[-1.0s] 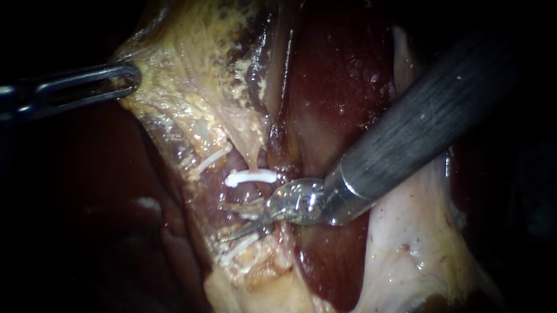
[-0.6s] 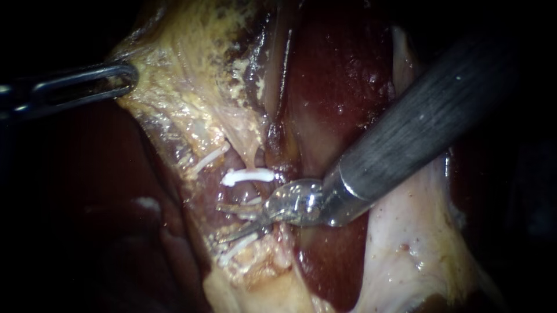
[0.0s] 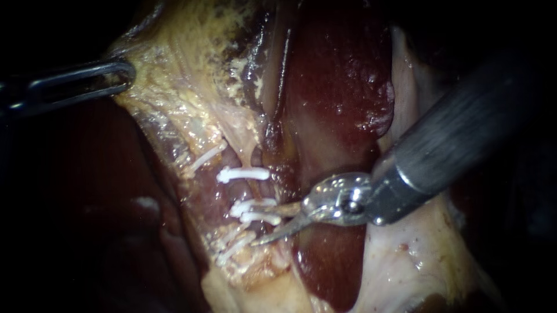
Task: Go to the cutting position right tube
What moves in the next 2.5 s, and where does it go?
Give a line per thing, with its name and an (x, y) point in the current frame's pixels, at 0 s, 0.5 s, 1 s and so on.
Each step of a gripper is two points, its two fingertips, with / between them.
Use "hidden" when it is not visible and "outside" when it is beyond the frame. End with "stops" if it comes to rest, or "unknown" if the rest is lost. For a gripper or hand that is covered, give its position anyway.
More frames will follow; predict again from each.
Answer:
thin tube with white clips: (250, 191) (250, 191) (250, 191) (247, 194) (243, 197) (239, 196)
right gripper: (252, 209)/(250, 244) (267, 183)/(263, 217) (260, 183)/(247, 212) (253, 191)/(241, 221) (228, 198)/(232, 229) (205, 196)/(209, 224)

